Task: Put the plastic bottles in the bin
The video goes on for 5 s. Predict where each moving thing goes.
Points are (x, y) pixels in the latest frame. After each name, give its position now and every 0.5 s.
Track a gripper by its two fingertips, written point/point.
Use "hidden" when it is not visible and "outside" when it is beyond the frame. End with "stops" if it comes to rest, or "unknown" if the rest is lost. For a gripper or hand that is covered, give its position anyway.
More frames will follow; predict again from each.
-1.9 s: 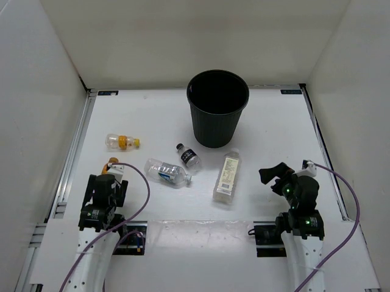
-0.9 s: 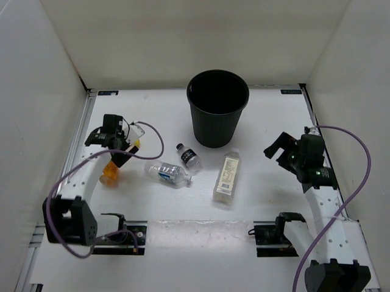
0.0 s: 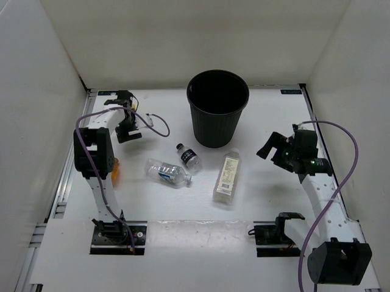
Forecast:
clear bottle with yellow cap and orange label: (122, 114) (123, 100) hidden hidden hidden (127, 90) hidden hidden (203, 34) (215, 75) hidden
robot's left gripper: (118, 126)/(122, 142) (113, 111)/(121, 127) (114, 90)/(120, 107) (120, 86)/(122, 102) (122, 82)/(123, 97) (124, 84)/(125, 94) (124, 85)/(127, 95) (122, 68)/(131, 76) (186, 18)/(196, 32) (217, 88)/(224, 96) (210, 89)/(222, 102)
robot's right gripper: (258, 153)/(276, 161) (246, 157)/(265, 162) (244, 155)/(264, 160) (247, 155)/(266, 161) (247, 153)/(267, 159) (250, 152)/(270, 158) (250, 152)/(271, 158) (252, 153)/(273, 160) (248, 163)/(268, 171) (242, 167)/(261, 175) (235, 166)/(254, 173)

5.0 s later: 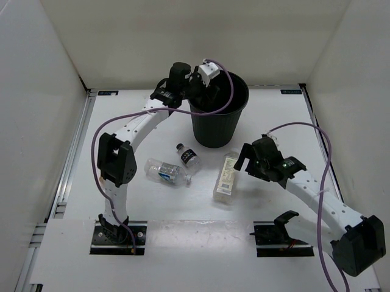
small orange bottle: (110, 172) (110, 172) (110, 172) (110, 172) (110, 172) (110, 172) (110, 172) (108, 173) hidden (213, 46) (225, 94)
tall square bottle with white label: (227, 176) (227, 176) (230, 177) (266, 126) (259, 79) (223, 78) (213, 100) (211, 111) stops
robot's left gripper: (211, 89)/(222, 102) (168, 45)/(190, 58) (106, 103)/(129, 111) (93, 122)/(117, 127) (96, 136)/(117, 145) (95, 152)/(113, 164) (101, 167)/(120, 175) (98, 179)/(115, 185) (103, 151)/(117, 155) (175, 42)/(191, 57) (215, 85)/(226, 102)
robot's right gripper: (235, 166)/(254, 173) (224, 160)/(245, 166) (226, 168)/(243, 172) (254, 145)/(273, 153) (276, 41)/(301, 49) (214, 72)/(234, 68) (203, 93)/(224, 87) (208, 76)/(233, 69) (216, 90)/(240, 85) (243, 107)/(269, 109) (258, 120)/(283, 123)

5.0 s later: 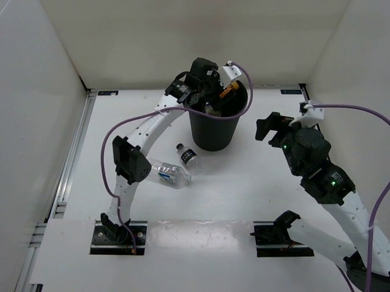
small orange bottle: (225, 93) (225, 115) (225, 116) (225, 116) hidden (225, 116) (225, 116) hidden hidden hidden hidden
clear bottle with blue label: (168, 173) (168, 173) (168, 173) (167, 174) (160, 147) (202, 76) (218, 98) (228, 107) stops
robot's left gripper: (215, 85)/(226, 102) (184, 48)/(205, 64) (87, 111)/(110, 114) (86, 151)/(108, 153) (83, 160)/(105, 160) (86, 161)/(107, 159) (89, 161)/(111, 160) (92, 163)/(113, 162) (92, 164)/(113, 163) (92, 166)/(113, 165) (92, 167)/(113, 166)
robot's right gripper: (258, 120)/(283, 123) (220, 128)/(242, 118) (161, 154)/(173, 139) (155, 175)/(165, 161) (149, 165)/(157, 157) (214, 39)/(230, 38) (206, 82)/(228, 80) (174, 115)/(195, 102) (176, 158)/(190, 143) (179, 164)/(193, 151) (177, 165)/(187, 156)

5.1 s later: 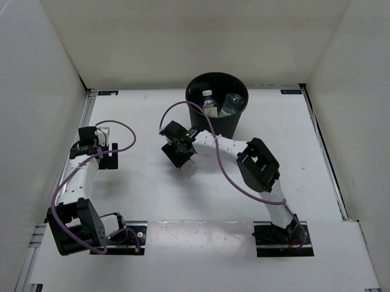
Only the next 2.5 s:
small bottle with black cap and label: (184, 159) (181, 89) (211, 64) hidden hidden hidden
robot's right gripper: (176, 165)/(186, 156) (174, 94)/(189, 86) (201, 81)/(217, 79) (204, 82)/(228, 79) (283, 125)/(305, 136) (279, 161)/(298, 172)

